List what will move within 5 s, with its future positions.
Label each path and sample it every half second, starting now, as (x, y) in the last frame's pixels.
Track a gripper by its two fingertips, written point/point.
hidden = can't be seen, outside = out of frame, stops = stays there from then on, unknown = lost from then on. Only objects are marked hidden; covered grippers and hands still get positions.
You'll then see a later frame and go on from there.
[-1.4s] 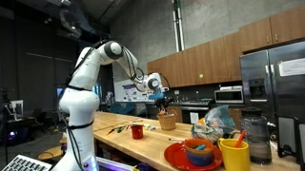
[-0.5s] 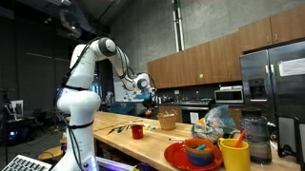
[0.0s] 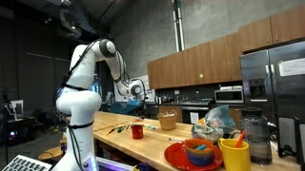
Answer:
gripper: (143, 119)/(140, 119) (141, 126)/(138, 125) (141, 130)/(138, 128) (148, 120)/(142, 117) (160, 108)/(154, 107) (168, 110)/(164, 108) (167, 115)/(165, 112) (167, 118)/(167, 116) (168, 118)/(168, 117) (168, 115)/(168, 115) (168, 108)/(168, 108)

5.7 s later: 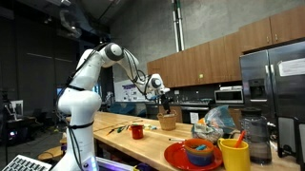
white plastic packet: (169, 117) (169, 117) (169, 117) (169, 117) (169, 117) (168, 115) (163, 109) (152, 103) (151, 124) (151, 128) (152, 128)
gripper: (169, 114)/(170, 112) (170, 115)/(172, 113) (170, 116)/(171, 116) (170, 116)/(171, 116) (170, 116)/(170, 116) (170, 115)/(170, 115) (167, 105)/(167, 105) (156, 99)/(156, 99) (152, 100)/(152, 100) (161, 104)/(162, 105) (164, 114)/(166, 114)

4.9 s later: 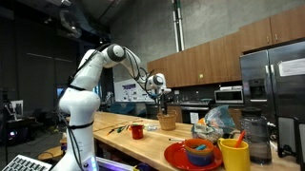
dark snack packet: hidden hidden hidden hidden hidden hidden hidden (170, 113) (167, 111) (163, 107) (159, 103)
gripper: (164, 113)/(166, 114) (166, 117)/(168, 117) (167, 114)/(169, 114) (167, 117)/(169, 116) (168, 119)/(170, 117) (169, 121)/(170, 119) (170, 118)/(170, 117) (170, 114)/(170, 113) (167, 115)/(168, 114) (166, 111)/(167, 110) (160, 105)/(160, 104)

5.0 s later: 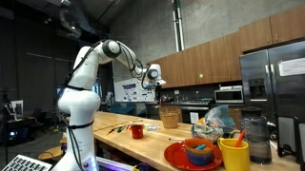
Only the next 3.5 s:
dark snack packet: (159, 103) (148, 112) (144, 122) (144, 125) (145, 125) (145, 126) stops
gripper: (160, 105)/(160, 104) (150, 109)/(150, 108) (143, 121)/(144, 120) (141, 129)/(141, 127) (142, 129)/(142, 125) (146, 128)/(147, 125) (146, 126)/(145, 123) (145, 120)/(142, 119)

